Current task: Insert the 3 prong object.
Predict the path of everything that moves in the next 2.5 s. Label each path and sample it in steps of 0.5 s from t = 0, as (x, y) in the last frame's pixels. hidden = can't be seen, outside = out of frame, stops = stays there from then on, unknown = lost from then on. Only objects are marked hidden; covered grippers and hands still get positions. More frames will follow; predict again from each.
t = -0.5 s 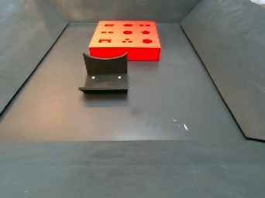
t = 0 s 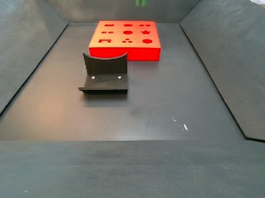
green three-prong peg: (141, 2) (138, 10) (135, 14) (129, 18) (127, 20) (130, 19)

